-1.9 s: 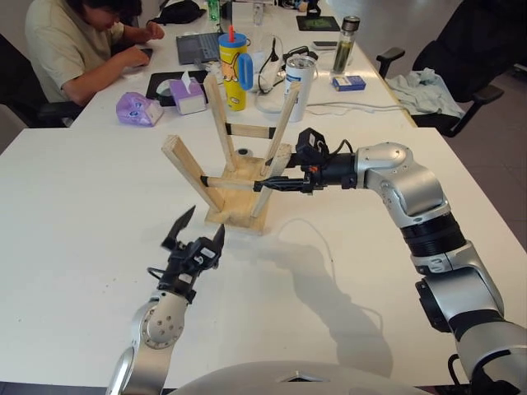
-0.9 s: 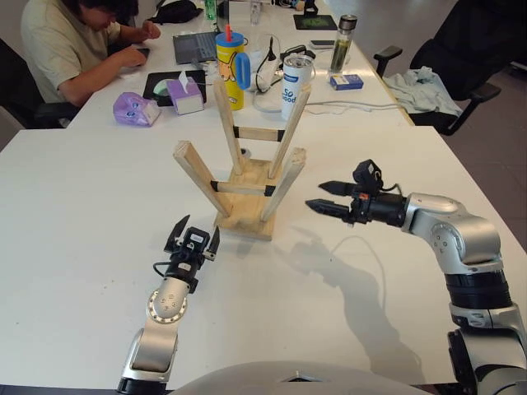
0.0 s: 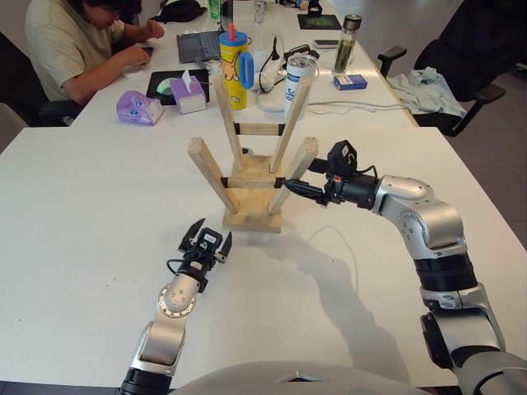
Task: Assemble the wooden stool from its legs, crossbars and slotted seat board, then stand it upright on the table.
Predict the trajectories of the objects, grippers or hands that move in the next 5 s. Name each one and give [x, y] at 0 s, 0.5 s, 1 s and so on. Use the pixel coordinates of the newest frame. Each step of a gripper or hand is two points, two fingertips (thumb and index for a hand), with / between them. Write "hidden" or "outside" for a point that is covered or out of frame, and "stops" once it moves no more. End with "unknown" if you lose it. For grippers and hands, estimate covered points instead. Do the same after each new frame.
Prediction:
wooden stool: [254, 164] [254, 164] [254, 164] [254, 164] [254, 164] [254, 164] [254, 164] [254, 164] [245, 171] [239, 176] [245, 178]
left gripper: [205, 218]/[231, 231] [212, 220]/[238, 233] [232, 214]/[259, 223] [240, 212]/[266, 219] [240, 213]/[266, 220] [144, 205]/[173, 205] [168, 167]/[193, 174] [196, 195]/[212, 209] [198, 217]/[209, 234] [192, 216]/[202, 233] [190, 208]/[202, 223]
right gripper: [282, 182]/[297, 163] [318, 222]/[333, 205] [322, 99]/[342, 87] [297, 77]/[320, 67] [293, 92]/[315, 89] [355, 134]/[383, 140] [308, 181]/[334, 177] [292, 162]/[313, 153] [241, 191]/[257, 173] [239, 205]/[255, 186] [232, 190]/[251, 173]
human hand on the right: [155, 34]/[162, 35] [155, 34]/[161, 35] [155, 34]/[161, 35] [155, 35]/[162, 36] [157, 38]/[163, 38] [158, 39]/[165, 40] [151, 44]/[156, 46] [152, 44]/[157, 47] [150, 42]/[155, 44] [140, 35]/[146, 33] [139, 30]/[145, 24]

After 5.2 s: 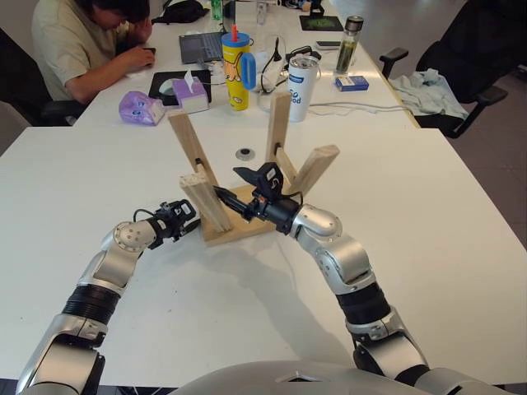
wooden stool: [249, 179] [250, 188] [253, 190] [258, 189] [260, 181] [260, 177] [260, 176] [259, 175] [259, 175] [256, 163] [193, 122]
left gripper: [189, 204]/[202, 219] [166, 210]/[185, 219] [161, 234]/[180, 244] [189, 219]/[205, 233] [187, 222]/[205, 231] [192, 225]/[208, 236] [201, 230]/[214, 246] [207, 222]/[220, 242] [212, 208]/[227, 229] [219, 192]/[231, 204] [138, 122]/[142, 117]
right gripper: [213, 186]/[233, 169] [213, 244]/[229, 221] [308, 261]/[328, 249] [313, 235]/[336, 226] [320, 220]/[343, 214] [326, 207]/[349, 203] [331, 196]/[353, 193] [327, 197]/[348, 194] [317, 207]/[336, 202] [321, 210]/[339, 206] [320, 210]/[338, 208]

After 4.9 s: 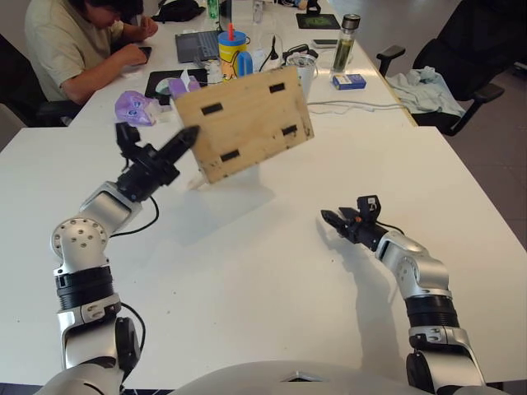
wooden stool: [240, 127] [121, 114] [119, 111] [115, 115] [112, 115] [91, 114] [81, 113] [84, 112] stops
left gripper: [193, 128]/[199, 126] [59, 111]/[57, 100] [63, 112]/[56, 97] [72, 142]/[55, 120] [146, 173]/[173, 177] [108, 147]/[146, 151] [106, 128]/[147, 130] [143, 118]/[182, 120] [180, 109]/[217, 110] [178, 113]/[214, 113] [185, 107]/[221, 107]
right gripper: [321, 211]/[338, 207] [317, 210]/[335, 209] [311, 210]/[329, 209] [306, 214]/[324, 211] [306, 213]/[323, 210] [297, 206]/[316, 201] [290, 189]/[311, 184] [284, 165]/[309, 160] [279, 140]/[307, 137] [285, 137]/[312, 133] [273, 137]/[299, 132]
human hand on the left: [139, 50]/[147, 60] outside outside [140, 49]/[147, 57] [137, 49]/[144, 57] [134, 51]/[142, 60] [139, 60]/[147, 66] [148, 75]/[158, 76] [158, 90]/[169, 86] stops
human hand on the right: [147, 29]/[153, 29] [147, 30]/[153, 30] [151, 30]/[157, 30] [148, 32]/[154, 32] [143, 44]/[149, 46] [140, 44]/[146, 46] [141, 43]/[147, 45] [145, 43]/[151, 43] [149, 43]/[155, 42] stops

